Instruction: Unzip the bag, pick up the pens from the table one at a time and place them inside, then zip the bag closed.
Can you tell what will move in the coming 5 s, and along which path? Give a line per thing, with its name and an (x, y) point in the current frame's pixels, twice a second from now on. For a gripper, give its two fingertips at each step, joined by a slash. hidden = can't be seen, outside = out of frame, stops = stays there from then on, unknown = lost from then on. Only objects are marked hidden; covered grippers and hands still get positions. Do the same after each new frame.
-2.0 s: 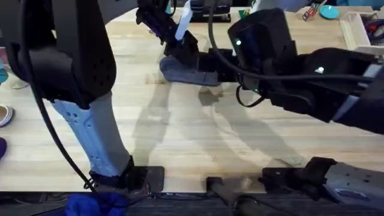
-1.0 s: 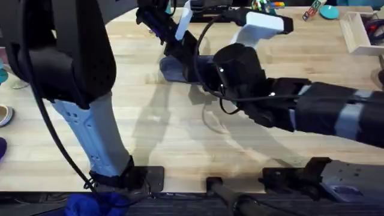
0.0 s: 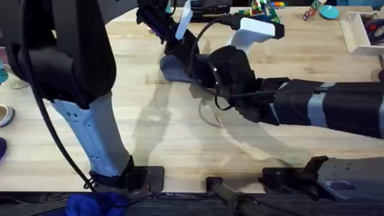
blue-grey zippered pencil bag: (194, 70) (194, 70) (194, 70) (194, 70) (194, 70) (194, 70) (198, 70) (201, 70) (205, 70) (208, 71) (209, 71)
robot's left gripper: (200, 60)/(200, 60) (200, 60)/(200, 60) (200, 60)/(200, 60) (200, 60)/(200, 60) (200, 60)/(200, 60) (200, 60)/(200, 60) (203, 60)/(203, 60) (206, 59)/(206, 59) (208, 58)/(208, 58) stops
robot's right gripper: (196, 63)/(216, 65) (201, 62)/(218, 65) (205, 63)/(220, 66) (210, 65)/(219, 67) (216, 66)/(216, 66) (218, 63)/(218, 63) (223, 64)/(223, 64) (230, 65)/(230, 65) (240, 70)/(240, 70) (242, 70)/(242, 70) (246, 68)/(246, 68)

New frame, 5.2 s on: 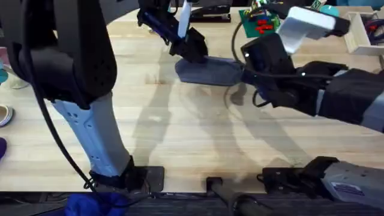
robot's right gripper: (256, 67)/(256, 67) (269, 68)/(269, 68) (249, 55)/(270, 62) (228, 58)/(257, 67) (221, 61)/(249, 70) (209, 62)/(235, 71) (206, 63)/(229, 69) (216, 65)/(225, 67) (220, 66)/(220, 66) (220, 66)/(220, 66) (229, 66)/(229, 66)

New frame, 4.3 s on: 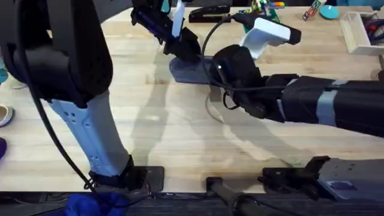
robot's left gripper: (201, 57)/(201, 57) (201, 57)/(201, 57) (201, 57)/(201, 58) (201, 58)/(201, 58) (203, 58)/(203, 58) (205, 58)/(205, 58) (205, 58)/(205, 58) (204, 57)/(204, 59) (198, 48)/(195, 69) (196, 39)/(193, 60) (190, 24)/(196, 40)
robot's right gripper: (220, 66)/(220, 66) (225, 66)/(225, 66) (232, 65)/(232, 65) (241, 66)/(241, 66) (247, 71)/(247, 71) (254, 74)/(254, 75) (250, 78)/(250, 78) (248, 75)/(256, 79) (246, 69)/(270, 79) (247, 56)/(276, 62) (252, 57)/(284, 58)

